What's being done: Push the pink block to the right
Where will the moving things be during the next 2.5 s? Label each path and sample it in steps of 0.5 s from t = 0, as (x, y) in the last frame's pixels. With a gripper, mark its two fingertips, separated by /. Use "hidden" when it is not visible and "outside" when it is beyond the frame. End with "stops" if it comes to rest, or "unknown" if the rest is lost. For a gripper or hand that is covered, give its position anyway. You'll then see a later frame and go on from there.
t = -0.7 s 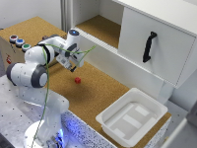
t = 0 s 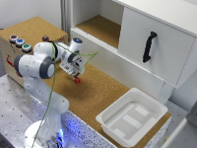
gripper: (76, 74)/(68, 69) (76, 73)/(68, 68) (75, 71)/(67, 65) (74, 69)/(66, 64) (73, 73)/(65, 68) (75, 75)/(68, 71)

